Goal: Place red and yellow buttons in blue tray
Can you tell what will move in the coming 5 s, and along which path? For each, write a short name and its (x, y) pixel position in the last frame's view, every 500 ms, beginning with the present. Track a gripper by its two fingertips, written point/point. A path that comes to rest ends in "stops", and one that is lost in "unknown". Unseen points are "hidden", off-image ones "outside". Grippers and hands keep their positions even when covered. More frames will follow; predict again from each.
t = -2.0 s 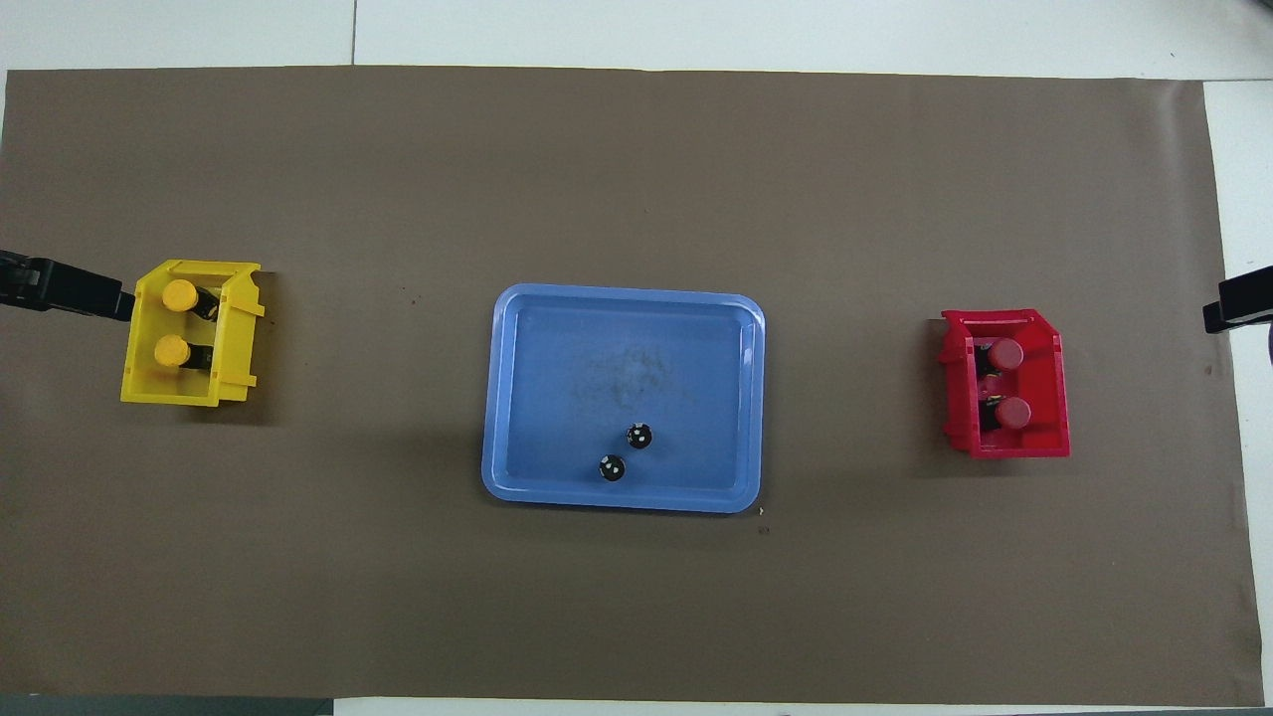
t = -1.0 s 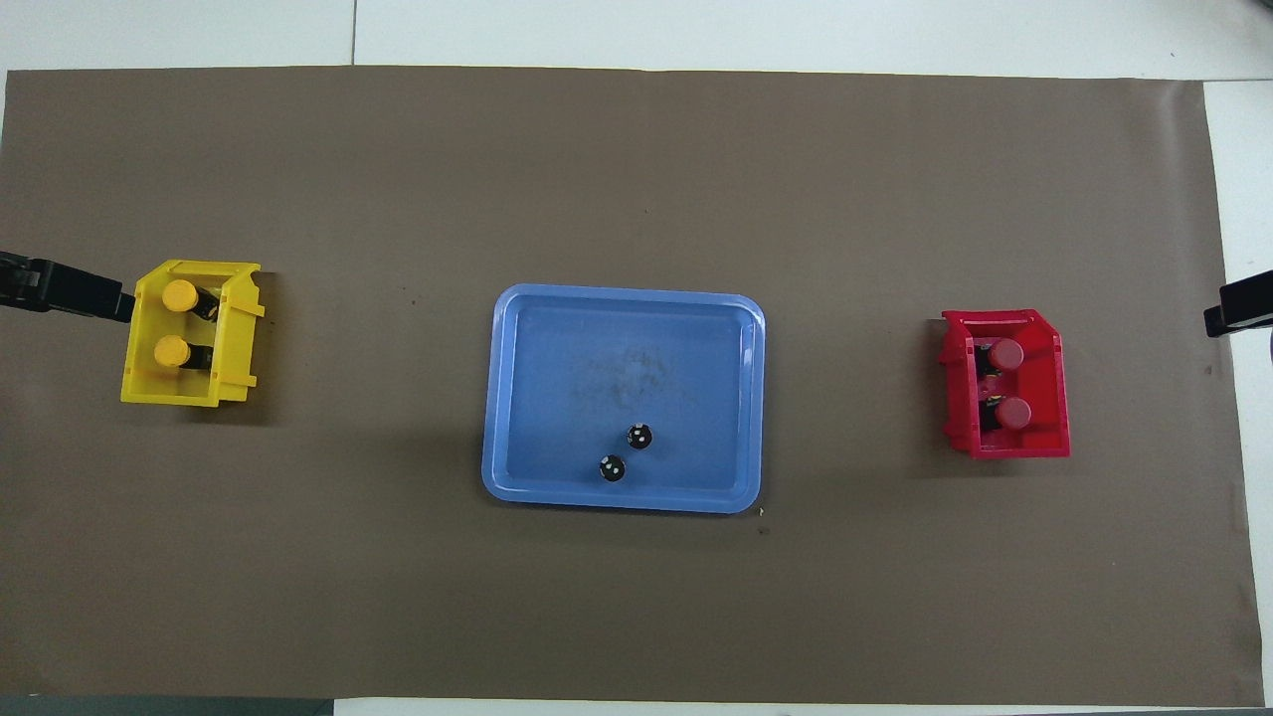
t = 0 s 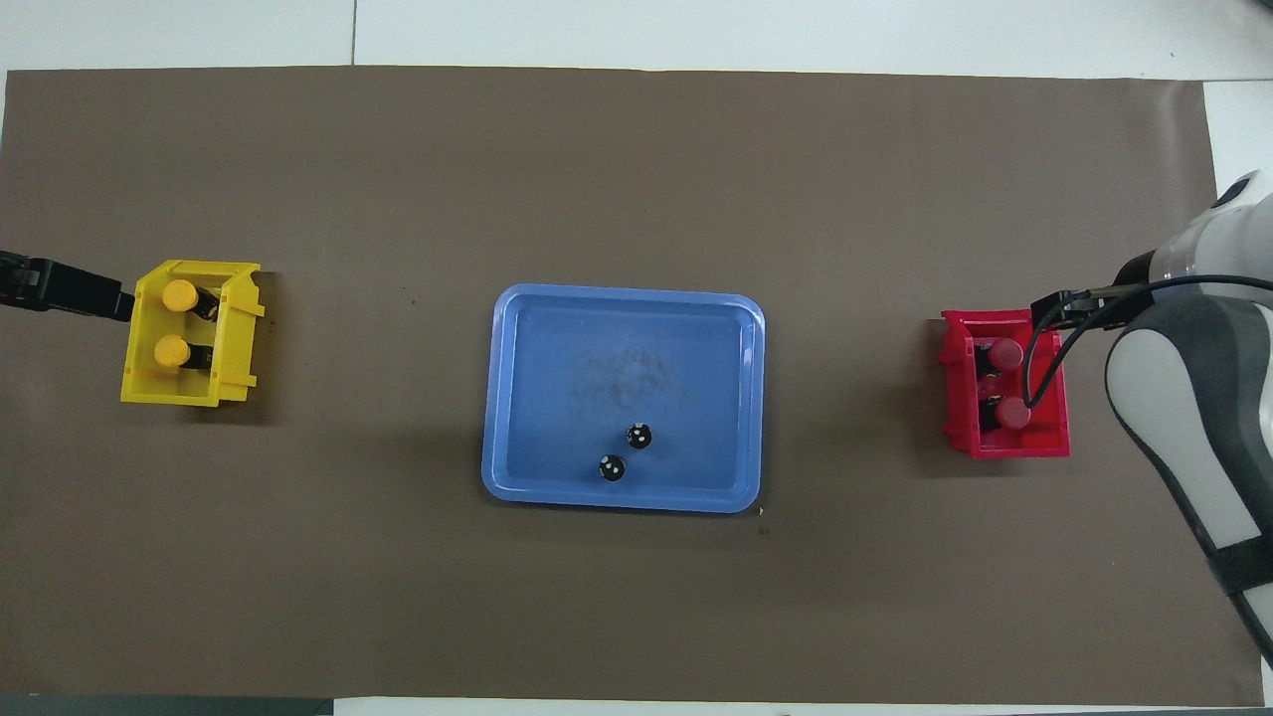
red push button: (1000, 356) (1000, 356) (1000, 356) (1000, 356) (1000, 356) (1003, 349) (949, 326) (725, 317) hidden hidden hidden
robot's left gripper: (118, 305)/(12, 291) (118, 305)/(12, 291) (103, 305)/outside (82, 311)/outside (94, 329)/outside (99, 354)/outside (108, 352)/(3, 351) (137, 357)/(32, 357) (155, 352)/(49, 348) (173, 295)/(80, 292) (162, 261)/(101, 260)
robot's right gripper: (1097, 321)/(1033, 325) (1059, 341)/(1004, 344) (1041, 338)/(990, 341) (1031, 346)/(981, 348) (1027, 349)/(984, 352) (1018, 343)/(987, 346) (1019, 298)/(982, 303) (771, 313)/(736, 314) (680, 352)/(648, 353) (667, 361)/(636, 363) (686, 326)/(636, 328)

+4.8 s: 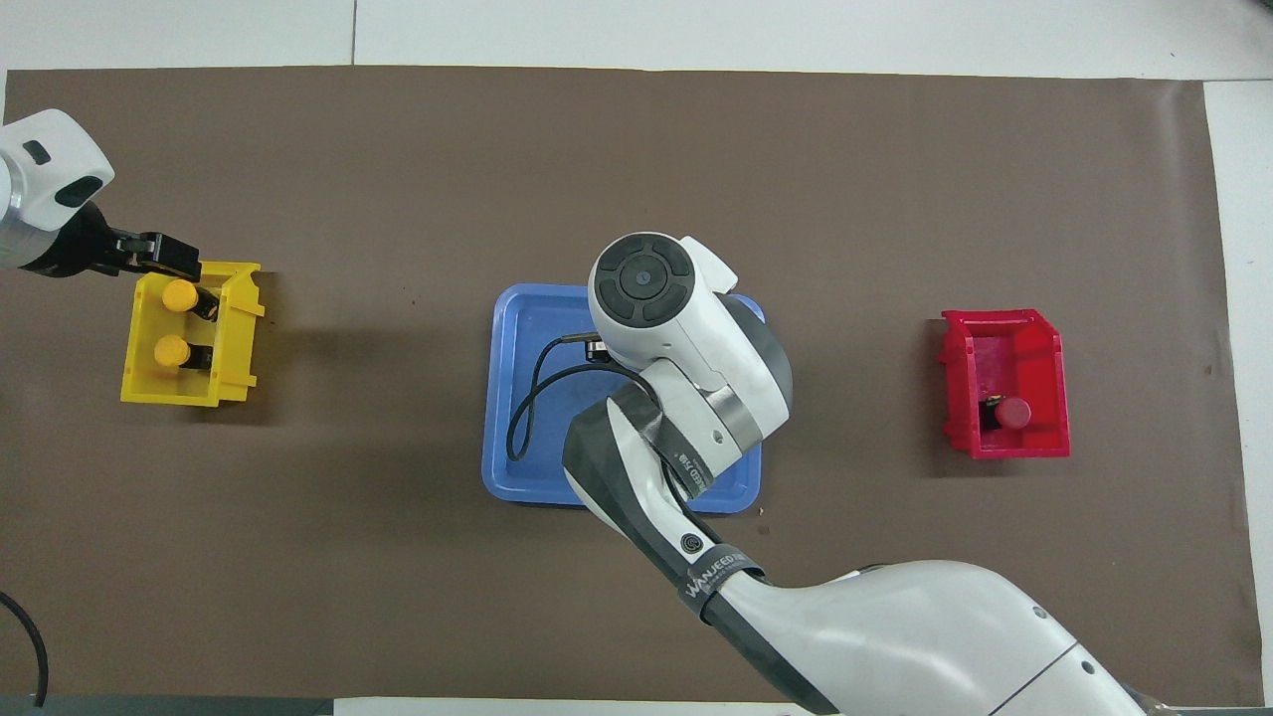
red push button: (1006, 414) (1006, 414) (1006, 414) (1006, 414) (1006, 414) (1006, 414) (1006, 414) (1027, 385) (958, 319) (814, 309) hidden
yellow push button: (189, 298) (189, 298) (189, 298) (189, 298) (173, 286) (317, 280) (511, 321) (580, 351) stops
robot's left gripper: (188, 268)/(112, 264) (161, 265)/(103, 264) (188, 288)/(134, 287) (200, 295)/(147, 294) (186, 292)/(153, 291) (296, 245)/(260, 247) (550, 325)/(516, 329) (582, 349)/(551, 352) (588, 354)/(533, 358) (431, 318)/(342, 316) (142, 296)/(42, 286)
robot's right gripper: (677, 355)/(629, 358) (835, 281)/(778, 282) (1075, 349)/(1018, 353) (1056, 385)/(1006, 388) (1044, 395)/(995, 400) (1039, 404)/(992, 410) (1034, 409)/(1003, 413) (1062, 382)/(1029, 386) (1019, 302)/(981, 306) (829, 300)/(792, 301) (738, 340)/(705, 340)

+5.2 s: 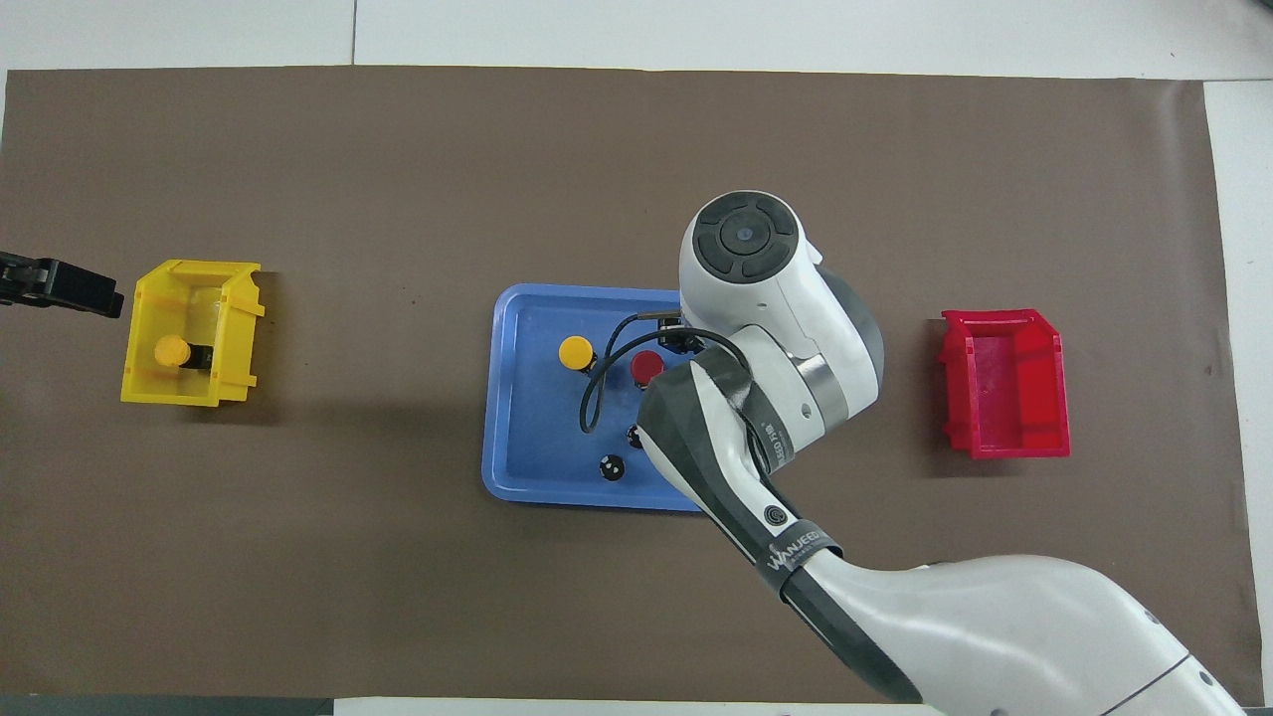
yellow push button: (181, 354) (181, 354) (181, 354) (181, 354) (181, 354) (181, 354) (181, 354) (181, 354) (188, 345) (217, 304) (392, 318)
robot's left gripper: (110, 303)/(8, 293) (102, 304)/(2, 295) (106, 303)/(6, 293) (143, 314)/(51, 306) (190, 316)/(128, 313) (191, 330)/(136, 329) (184, 344)/(132, 345) (192, 347)/(141, 347) (187, 348)/(154, 348) (143, 289)/(103, 291) (454, 307)/(419, 313)
robot's right gripper: (735, 348)/(703, 349) (741, 359)/(710, 359) (813, 293)/(736, 284) (1105, 273)/(995, 262) outside/(1216, 328) outside/(1220, 325) outside/(1211, 337) outside/(1196, 338) stops

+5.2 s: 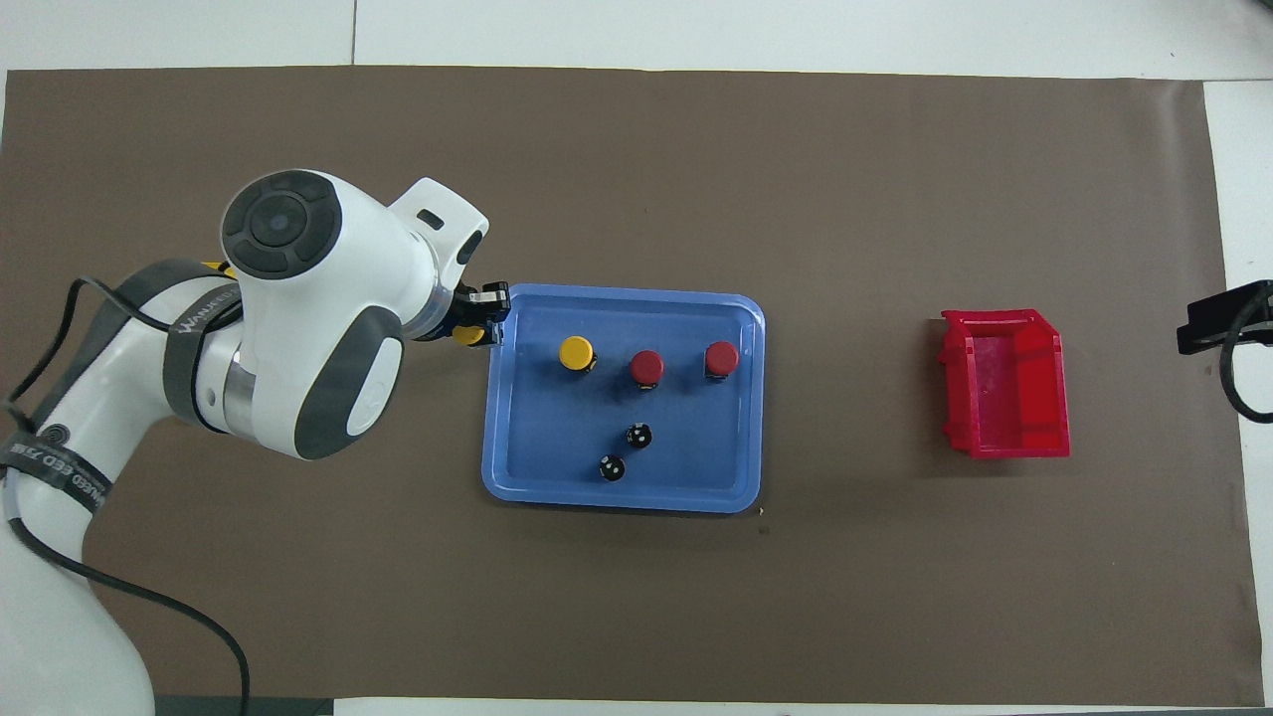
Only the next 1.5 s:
yellow push button: (475, 330) (517, 343) (522, 352) (523, 354)
robot's left gripper: (487, 319)/(454, 325) (524, 328)/(492, 334) (529, 340)/(496, 347) (506, 340)/(425, 354)

